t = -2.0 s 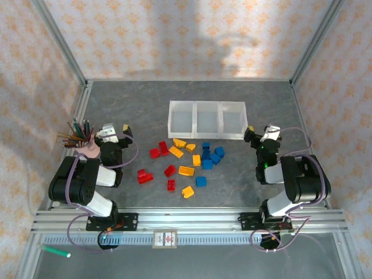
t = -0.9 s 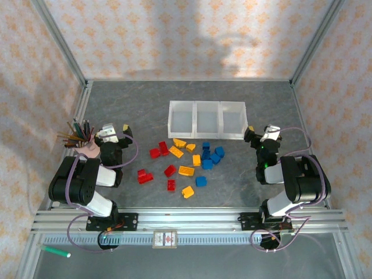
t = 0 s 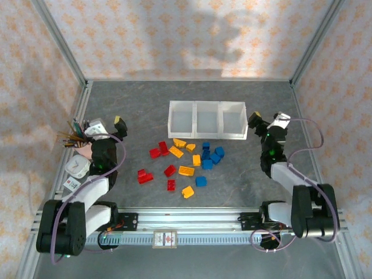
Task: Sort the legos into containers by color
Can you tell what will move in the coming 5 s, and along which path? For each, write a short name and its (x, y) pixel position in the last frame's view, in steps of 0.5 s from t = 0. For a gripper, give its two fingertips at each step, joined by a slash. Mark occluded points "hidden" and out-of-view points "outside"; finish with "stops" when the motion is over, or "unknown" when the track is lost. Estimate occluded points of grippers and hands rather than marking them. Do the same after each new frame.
robot's left gripper: (96, 125)/(116, 117) (100, 131)/(116, 120) (126, 138)/(142, 131) (153, 153)/(169, 151) (161, 156)/(178, 153) (160, 155)/(177, 153) (160, 154)/(177, 152) (159, 153)/(177, 150) (151, 142)/(169, 138) (140, 139)/(158, 133) (140, 139)/(159, 133)
robot's right gripper: (258, 113)/(276, 122) (257, 121)/(272, 133) (232, 134)/(250, 142) (211, 156)/(228, 159) (204, 166)/(216, 167) (201, 164)/(213, 165) (203, 165)/(213, 165) (204, 163)/(213, 163) (190, 140)/(200, 140) (178, 121)/(187, 120) (178, 120)/(192, 119)

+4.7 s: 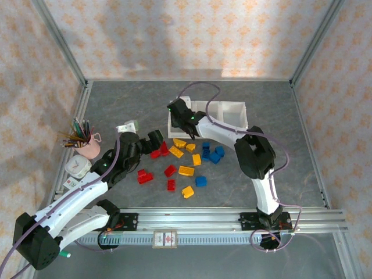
blue lego brick: (215, 158) (215, 158) hidden hidden hidden hidden hidden hidden hidden hidden (179, 119)
robot's left gripper: (139, 139)/(158, 133) (145, 140)/(162, 135) (165, 149)/(183, 148) (170, 152)/(188, 151) (171, 152)/(189, 151) (172, 151)/(189, 151) (171, 150)/(189, 150) (170, 149)/(188, 148) (149, 139)/(166, 135) (144, 139)/(162, 134) (148, 140)/(166, 135)
robot's right gripper: (176, 118)/(188, 117) (187, 124)/(202, 124) (209, 148)/(227, 151) (211, 150)/(227, 156) (212, 152)/(225, 158) (215, 156)/(228, 161) (213, 156)/(224, 161) (216, 155)/(224, 157) (189, 126)/(197, 128) (175, 118)/(187, 118) (191, 126)/(208, 127)

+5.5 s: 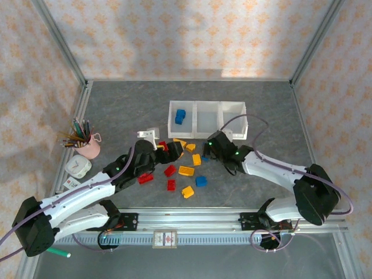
robot's left gripper: (164, 146)/(180, 144) (168, 149)/(184, 146) (168, 149)/(185, 146) (168, 149)/(184, 146) (159, 143)/(176, 139) (144, 137)/(161, 132) (143, 137)/(160, 132) (146, 140)/(163, 135) (157, 146)/(174, 143) stops
robot's right gripper: (208, 148)/(227, 150) (214, 151)/(229, 152) (218, 151)/(228, 153) (221, 152)/(227, 152) (205, 137)/(211, 137) (179, 122)/(185, 122) (175, 119)/(186, 119) (190, 129)/(205, 129) (203, 143)/(217, 145) (201, 143)/(213, 144) (204, 142)/(209, 143)

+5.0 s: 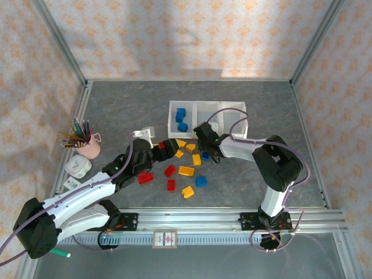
robot's left gripper: (159, 145)/(176, 141) (157, 143)/(174, 139) (145, 139)/(162, 133) (143, 138)/(159, 132) (147, 140)/(163, 135) (160, 147)/(177, 144) (163, 147)/(179, 144) (163, 147)/(179, 144) (159, 144)/(176, 140) (149, 136)/(166, 132) (147, 136)/(164, 130)
robot's right gripper: (204, 142)/(209, 143) (205, 137)/(210, 137) (181, 118)/(186, 118) (173, 118)/(182, 118) (187, 126)/(200, 126) (203, 147)/(217, 150) (203, 150)/(213, 153) (204, 150)/(210, 151) (203, 139)/(208, 140) (182, 114)/(188, 114) (182, 112)/(192, 112)

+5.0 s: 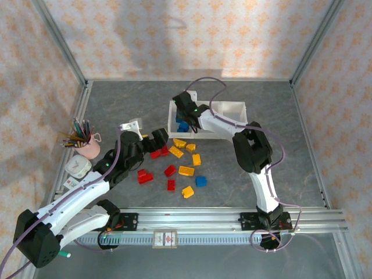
blue lego brick: (201, 181) (201, 181) (201, 181) (201, 181) hidden hidden hidden hidden hidden (176, 124) (176, 124)
robot's left gripper: (147, 136)/(164, 130) (149, 136)/(165, 131) (158, 145)/(175, 141) (156, 149)/(172, 145) (155, 149)/(171, 145) (155, 149)/(171, 145) (148, 144)/(166, 139) (139, 139)/(157, 133) (139, 139)/(157, 133) (142, 140)/(159, 134) (152, 149)/(168, 145)
robot's right gripper: (182, 112)/(192, 112) (186, 123)/(199, 123) (193, 149)/(208, 148) (192, 170)/(208, 169) (196, 178)/(209, 177) (199, 177)/(207, 177) (190, 144)/(198, 145) (179, 120)/(187, 120) (172, 116)/(183, 115) (180, 122)/(195, 122) (187, 149)/(203, 148)

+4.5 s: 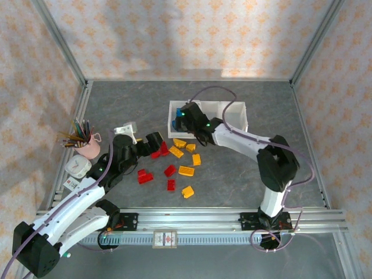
yellow lego brick: (196, 160) hidden hidden hidden hidden hidden hidden hidden hidden (206, 121) (206, 121)
robot's left gripper: (142, 140)/(159, 134) (152, 149)/(168, 145) (155, 151)/(170, 147) (155, 152)/(170, 147) (155, 150)/(170, 146) (157, 140)/(174, 137) (155, 135)/(172, 130) (155, 135)/(172, 130) (151, 134)/(167, 130) (147, 145)/(163, 140) (147, 147)/(162, 141)
robot's right gripper: (180, 122)/(194, 122) (187, 149)/(203, 147) (190, 157)/(203, 156) (194, 158)/(201, 157) (193, 150)/(200, 149) (201, 124)/(207, 125) (201, 117)/(207, 118) (200, 115)/(210, 116) (197, 127)/(209, 128) (186, 143)/(200, 143) (186, 149)/(199, 148)

